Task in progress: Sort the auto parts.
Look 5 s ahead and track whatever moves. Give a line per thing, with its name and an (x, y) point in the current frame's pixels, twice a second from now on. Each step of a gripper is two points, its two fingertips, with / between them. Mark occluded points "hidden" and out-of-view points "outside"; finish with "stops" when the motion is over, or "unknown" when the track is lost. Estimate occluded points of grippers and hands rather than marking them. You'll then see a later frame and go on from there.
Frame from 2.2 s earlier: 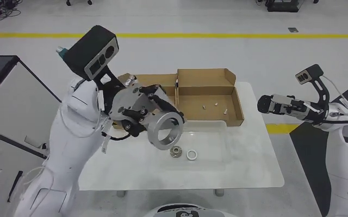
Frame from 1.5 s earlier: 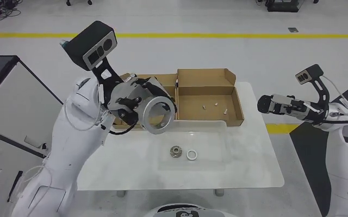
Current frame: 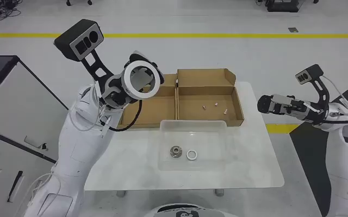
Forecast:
silver metal ring: (141, 80) (84, 63) (135, 76) (116, 74) (113, 70) (169, 77) (184, 88) (178, 98) (173, 101) (168, 101) (164, 99)
robot's left gripper: (155, 68)/(154, 69) (105, 49)/(103, 50) (161, 68)/(160, 69) (129, 59)/(127, 60) (118, 55)/(116, 57) (184, 71)/(184, 72) (186, 82)/(186, 83) (174, 96)/(174, 97) (171, 99)/(172, 99) (169, 100)/(169, 101) (161, 97)/(161, 98)

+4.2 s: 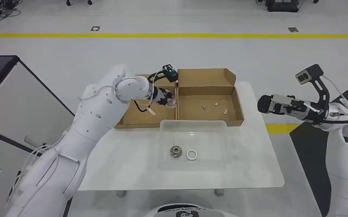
silver metal ring: (171, 102) (167, 100) (163, 101) (163, 105) (162, 109) (164, 112) (164, 113) (164, 113) hidden hidden hidden
robot's left gripper: (169, 100)/(170, 100) (169, 101)/(169, 101) (158, 96)/(159, 97) (158, 101)/(158, 101) (159, 107)/(159, 108) (153, 104)/(166, 113) (146, 90)/(167, 104) (163, 79)/(179, 98) (177, 80)/(191, 103) (183, 99)/(192, 129) (191, 116)/(197, 147)

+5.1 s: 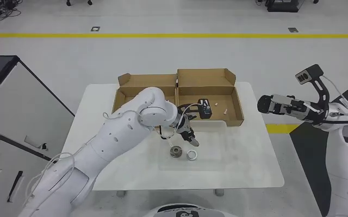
silver metal ring: (191, 155) (191, 155) (191, 155) (191, 155) (191, 155) (191, 155) (191, 155) (192, 155) (192, 155) (198, 144) (197, 139)
robot's left gripper: (191, 116)/(197, 147) (193, 123)/(199, 154) (192, 127)/(199, 154) (189, 137)/(193, 156) (190, 142)/(194, 156) (190, 143)/(193, 156) (189, 144)/(192, 155) (189, 146)/(192, 156) (191, 150)/(191, 150) (197, 140)/(197, 140) (197, 135)/(197, 136)

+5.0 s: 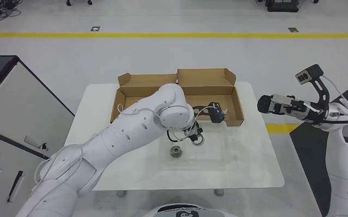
silver metal ring: (197, 139) (206, 127) (204, 99) (162, 91) (111, 81) (140, 81) (147, 84) (133, 83) (119, 83) (111, 81) (129, 84)
robot's left gripper: (197, 135)/(197, 136) (204, 123)/(204, 124) (206, 95)/(206, 96) (176, 86)/(175, 87) (127, 76)/(126, 76) (175, 79)/(175, 79) (136, 72)/(134, 73) (170, 77)/(169, 77) (153, 80)/(151, 80) (134, 77)/(132, 78) (148, 79)/(147, 80)

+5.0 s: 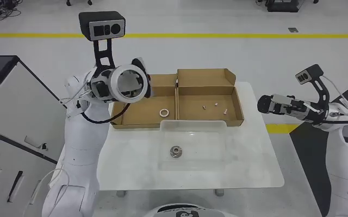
silver metal ring: (129, 84) (180, 94) (184, 107) (174, 108) (160, 99) (154, 95) (149, 100) (146, 104) (143, 108) (143, 108) hidden
robot's left gripper: (148, 79)/(147, 80) (187, 91)/(187, 91) (185, 106)/(186, 107) (169, 105)/(170, 106) (158, 97)/(159, 97) (150, 93)/(150, 93) (144, 99)/(144, 99) (143, 105)/(144, 106) (141, 106)/(146, 108) (134, 94)/(159, 102) (153, 84)/(175, 99)

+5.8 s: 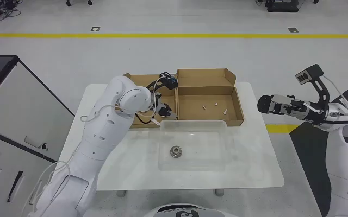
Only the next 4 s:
robot's left gripper: (156, 98)/(177, 118) (185, 116)/(195, 148) (181, 126)/(187, 157) (179, 128)/(184, 158) (174, 132)/(179, 161) (173, 137)/(177, 160) (174, 143)/(176, 157) (174, 147)/(175, 152) (178, 146)/(179, 151)

